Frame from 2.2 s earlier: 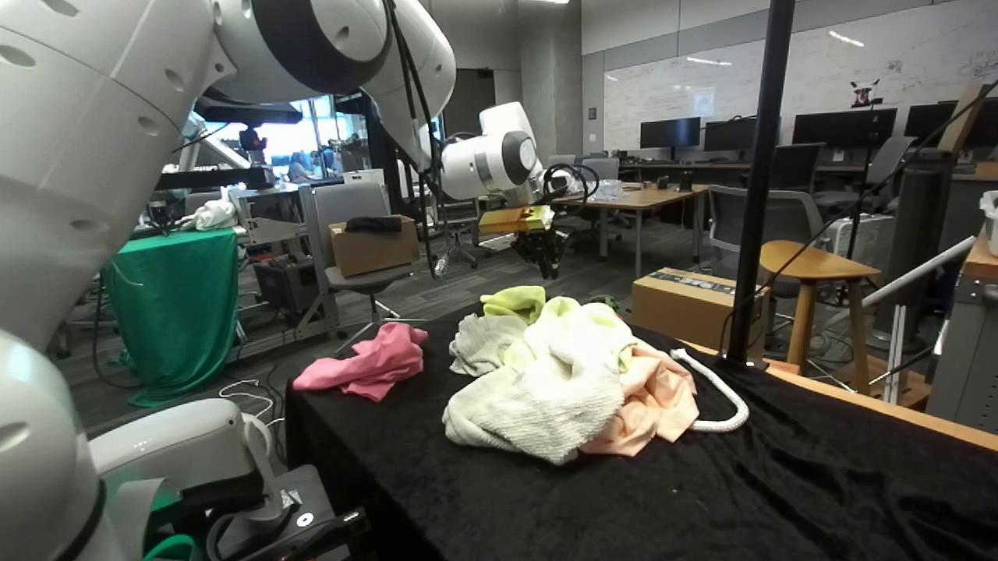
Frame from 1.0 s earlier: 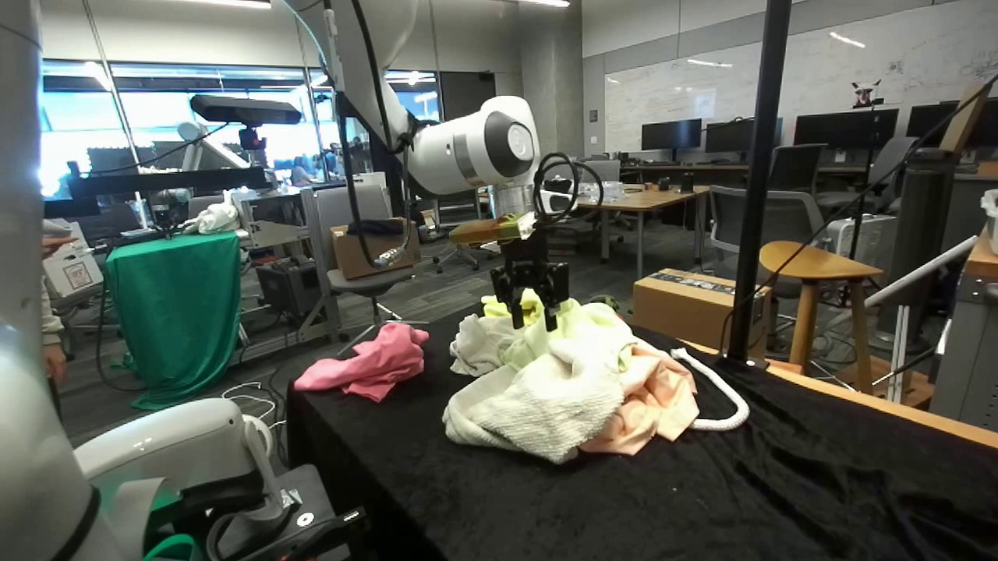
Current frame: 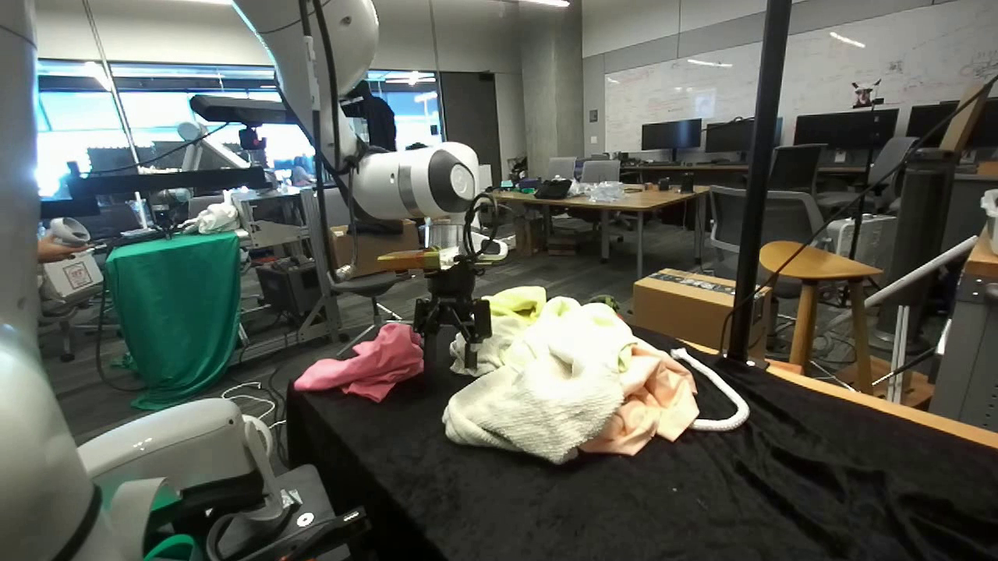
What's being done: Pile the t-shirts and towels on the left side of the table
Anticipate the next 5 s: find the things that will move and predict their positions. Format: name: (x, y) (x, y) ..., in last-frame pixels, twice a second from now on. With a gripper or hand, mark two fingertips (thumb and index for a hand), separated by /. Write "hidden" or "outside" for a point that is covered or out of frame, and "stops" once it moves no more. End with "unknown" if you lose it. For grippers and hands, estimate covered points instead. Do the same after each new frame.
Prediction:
human hand on the right: (58, 240)/(83, 249) (78, 238)/(103, 247) (85, 237)/(108, 246) (87, 237)/(107, 246) (88, 237)/(105, 246) outside outside outside outside outside outside
gripper: (471, 366)/(432, 361) (428, 355)/(396, 346) (410, 348)/(383, 335) (396, 338)/(371, 322) (389, 334)/(365, 317) (386, 345)/(361, 328) (387, 357)/(362, 339) (401, 364)/(375, 346) (409, 368)/(384, 353) (402, 366)/(394, 361) (402, 360)/(401, 359)

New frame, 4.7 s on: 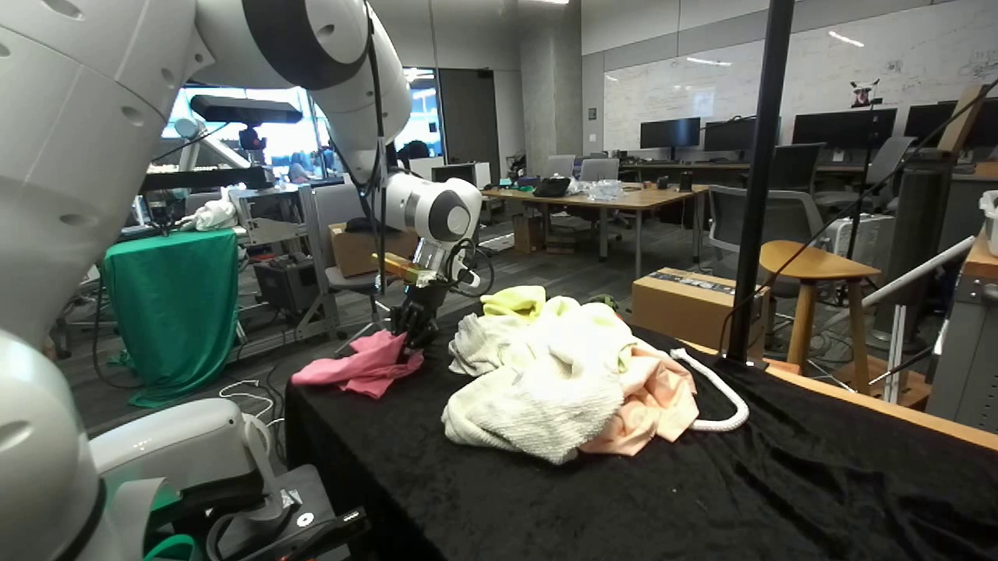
pink cloth: (365, 366) (377, 360) (423, 332) (478, 293) (503, 275) (520, 281) (536, 287) (548, 292) stops
human hand on the left: outside (70, 352)/(67, 365) (80, 357)/(77, 370) (80, 360)/(78, 372) (82, 360)/(80, 372) (84, 359)/(83, 372) (87, 359)/(87, 371) (90, 359)/(89, 371) (91, 360)/(90, 372) (87, 359)/(85, 372) (80, 355)/(75, 369)
human hand on the right: outside (106, 229)/(115, 235) (108, 219)/(127, 225) (119, 216)/(141, 221) (128, 215)/(150, 218) (132, 218)/(154, 220) (136, 221)/(157, 222) (137, 225)/(157, 225) (133, 229)/(153, 231) outside outside
gripper: (400, 364)/(399, 363) (409, 349)/(408, 348) (452, 308)/(451, 308) (511, 265)/(510, 265) (528, 246)/(527, 246) (537, 245)/(536, 244) (548, 260)/(547, 259) (560, 262)/(547, 251) (562, 274)/(541, 263) (549, 277)/(520, 275) (505, 271)/(474, 274)

